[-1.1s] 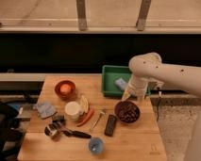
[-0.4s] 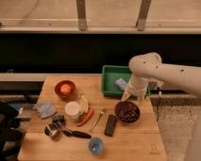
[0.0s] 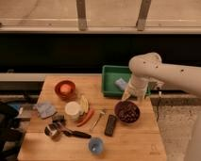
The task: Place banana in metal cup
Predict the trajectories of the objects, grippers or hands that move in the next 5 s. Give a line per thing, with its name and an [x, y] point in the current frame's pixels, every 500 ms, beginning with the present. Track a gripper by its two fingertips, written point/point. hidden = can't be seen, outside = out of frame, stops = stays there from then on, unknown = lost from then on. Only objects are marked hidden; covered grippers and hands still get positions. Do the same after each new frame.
robot's right gripper: [125, 100]/[143, 105] [125, 100]/[143, 105] [125, 100]/[143, 105] [119, 95]/[137, 99] [99, 90]/[117, 90] [93, 89]/[110, 88] [88, 91]/[104, 89] [79, 96]/[94, 94] [75, 100]/[91, 97] [77, 102]/[87, 101] [84, 100]/[86, 100]

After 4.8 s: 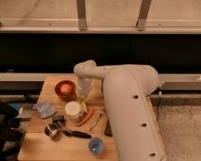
partly peeled banana: [82, 105] [83, 98] [82, 90] [75, 86] [66, 94] [61, 99] [58, 105] [48, 122] [47, 129] [51, 129] [51, 127]
robot's right gripper: [82, 101]/[86, 101] [85, 96]/[88, 95] [85, 84]/[87, 84] [78, 76]/[80, 76] [68, 85]/[70, 84] [61, 94]/[64, 93] [60, 96]/[62, 96] [48, 117]/[50, 116] [45, 125]/[49, 124] [42, 128]/[59, 123] [44, 126]/[62, 122]

